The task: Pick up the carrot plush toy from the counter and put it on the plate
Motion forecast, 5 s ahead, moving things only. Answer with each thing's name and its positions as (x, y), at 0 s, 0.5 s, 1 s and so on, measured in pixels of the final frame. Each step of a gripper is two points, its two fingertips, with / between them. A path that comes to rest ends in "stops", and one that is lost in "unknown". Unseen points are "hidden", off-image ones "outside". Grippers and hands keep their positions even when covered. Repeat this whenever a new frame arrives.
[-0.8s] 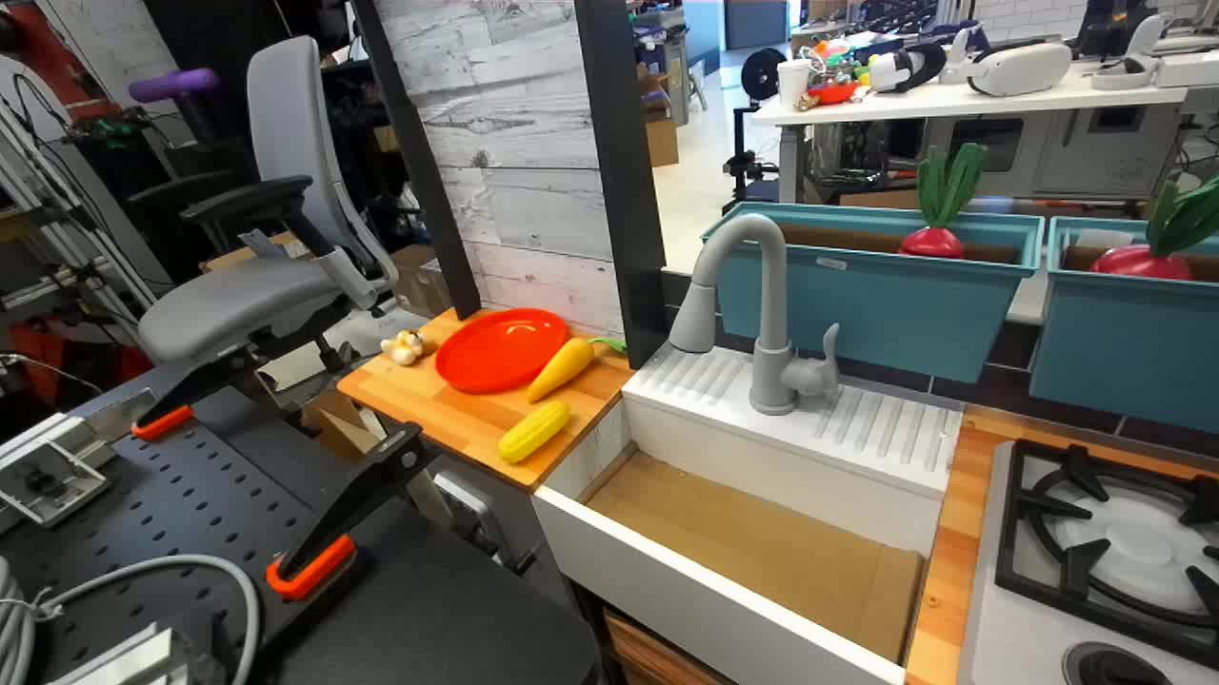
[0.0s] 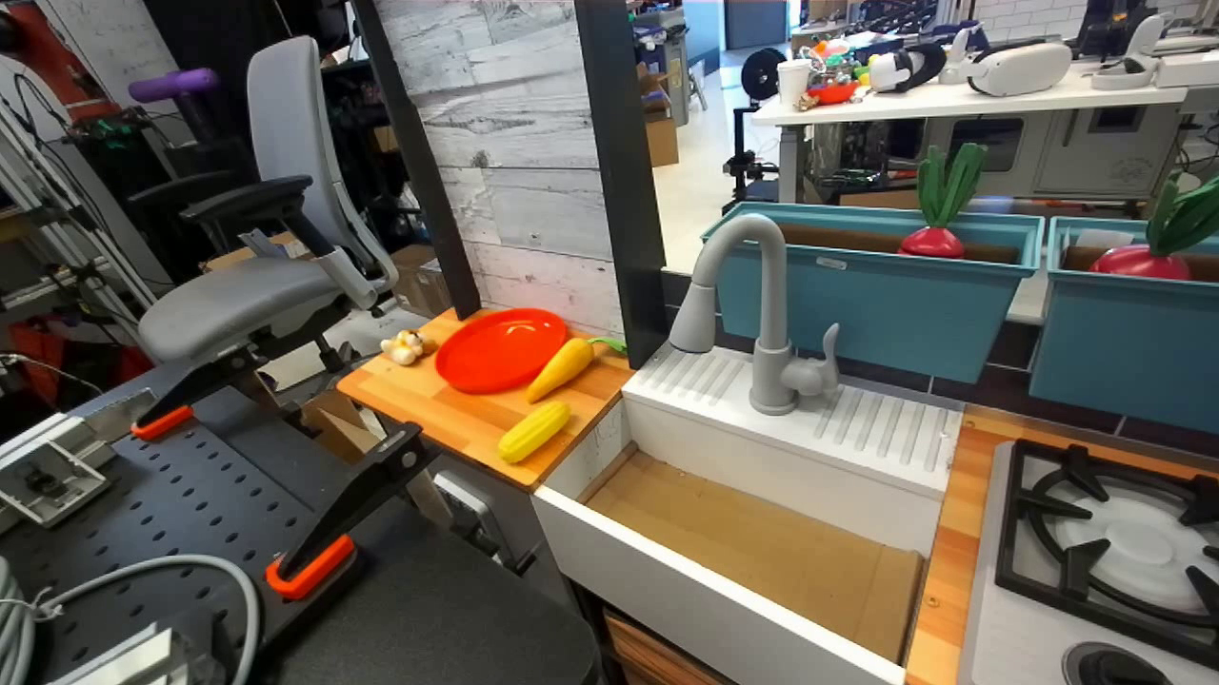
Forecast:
gripper: outside outside outside (477, 61)/(389, 46) (498, 202)/(426, 170) (530, 279)/(468, 248) (567, 333)/(515, 302) (582, 358)/(535, 327) (597, 360)/(552, 329) (602, 368)/(559, 338) (599, 378)/(569, 358)

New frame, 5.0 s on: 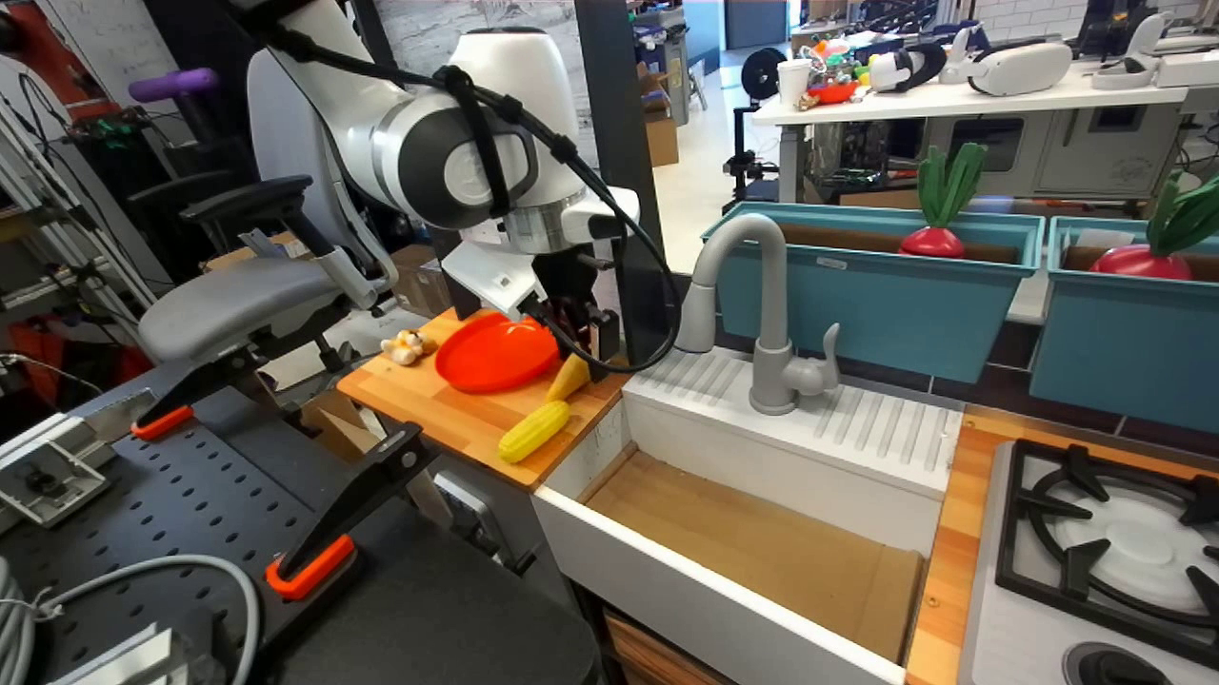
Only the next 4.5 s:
orange carrot plush toy: (575, 369) (579, 364) (583, 360) (548, 340) (513, 320) (487, 309) (493, 332) (498, 350) stops
gripper: (599, 378)/(569, 358) (604, 374)/(596, 369) (596, 362)/(592, 359) (562, 326)/(558, 323) (508, 291)/(504, 288) (495, 309)/(491, 307) (499, 343)/(495, 340) (514, 353)/(498, 344) (529, 348)/(490, 327) (505, 339)/(455, 316)

